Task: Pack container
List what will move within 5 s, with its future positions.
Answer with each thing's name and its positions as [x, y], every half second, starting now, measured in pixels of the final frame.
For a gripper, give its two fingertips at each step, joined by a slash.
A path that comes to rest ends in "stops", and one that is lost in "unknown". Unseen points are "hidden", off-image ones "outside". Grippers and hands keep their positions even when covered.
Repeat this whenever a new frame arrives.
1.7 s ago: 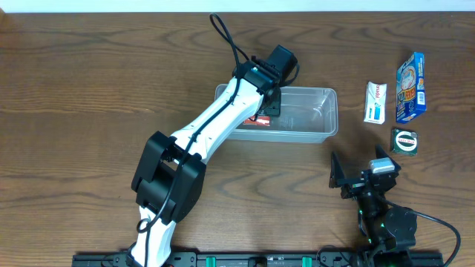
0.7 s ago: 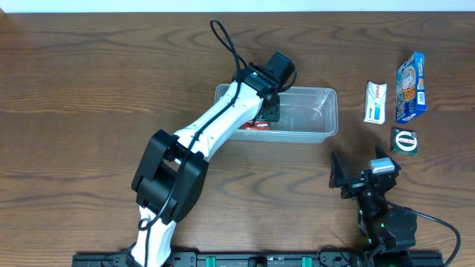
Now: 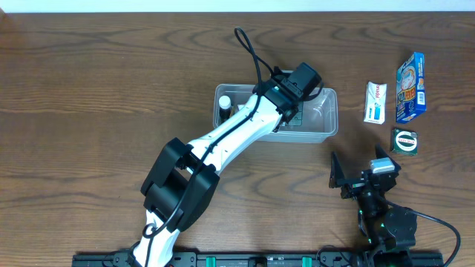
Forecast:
robot's left gripper: [282, 112]/[283, 113] [277, 116]/[278, 116] [270, 115]/[270, 115] [267, 118]/[268, 118] [264, 115]/[265, 115] [261, 113]/[261, 113] [259, 112]/[259, 112] [261, 74]/[267, 73] [131, 48]/[176, 32] [124, 48]/[170, 31] [124, 48]/[170, 32]

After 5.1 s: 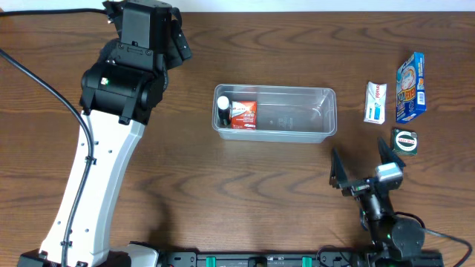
robot's right gripper: [335, 150]/[377, 139] [352, 134]/[401, 123] [407, 82]/[459, 75] [435, 75]/outside [429, 78]/[474, 76] [414, 81]/[450, 81] [413, 84]/[431, 85] [411, 83]/[432, 86] [411, 87]/[425, 90] stops

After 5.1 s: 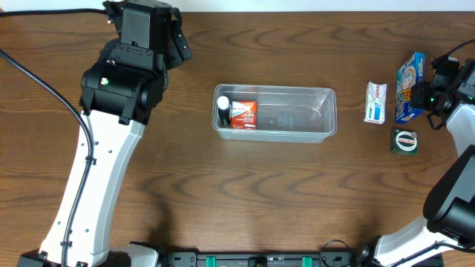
blue carton: [410, 88] [413, 96] [412, 96] [412, 96] [411, 96] [421, 83] [385, 58] [332, 76] [306, 92] [299, 102] [296, 105]
robot's right gripper: [414, 89]/[421, 90] [428, 68]/[438, 69] [424, 55]/[441, 55] [417, 83]/[438, 85] [408, 96]/[418, 98] [417, 87]/[422, 87] [397, 52]/[403, 51] [312, 81]/[314, 79] [301, 90]/[303, 88] [293, 99]/[293, 96] [294, 102]/[294, 97]

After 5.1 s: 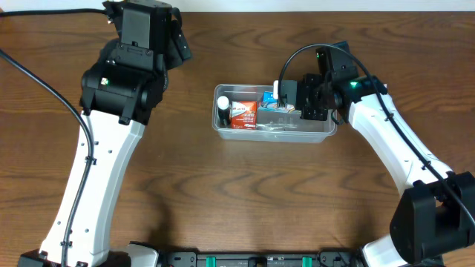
blue carton: [296, 105] [297, 108] [299, 104] [299, 105] [297, 107] [295, 110] [295, 107] [295, 105] [295, 107] [294, 113] [293, 118]
robot's right gripper: [294, 102]/[294, 97] [297, 104]/[297, 101] [299, 108]/[302, 87] [297, 106]/[303, 90] [293, 103]/[302, 95] [285, 106]/[294, 98] [288, 109]/[297, 101] [297, 85]/[297, 85] [298, 84]/[298, 84] [296, 106]/[296, 106] [300, 101]/[300, 101]

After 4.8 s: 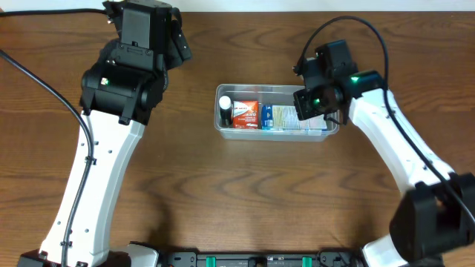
robot's right gripper: [297, 105]/[297, 105] [309, 102]/[309, 102] [369, 96]/[369, 96] [406, 120]/[407, 121] [400, 125]/[400, 125] [395, 102]/[399, 103] [398, 95]/[400, 95] [387, 84]/[395, 87] [373, 71]/[399, 78] [363, 89]/[388, 98] [366, 94]/[383, 99]

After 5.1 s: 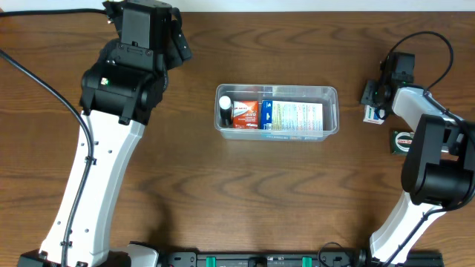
white Panadol box: [376, 103] [379, 104] [349, 99] [318, 93] [296, 98] [293, 109] [294, 112] [296, 112] stops
robot's right gripper: [366, 95]/[383, 100] [371, 97]/[384, 100] [381, 76]/[396, 80] [325, 75]/[341, 72] [289, 99]/[300, 86] [288, 117]/[295, 103] [291, 117]/[296, 102] [296, 120]/[300, 105] [300, 114]/[305, 99] [300, 121]/[304, 104] [301, 112]/[306, 92]

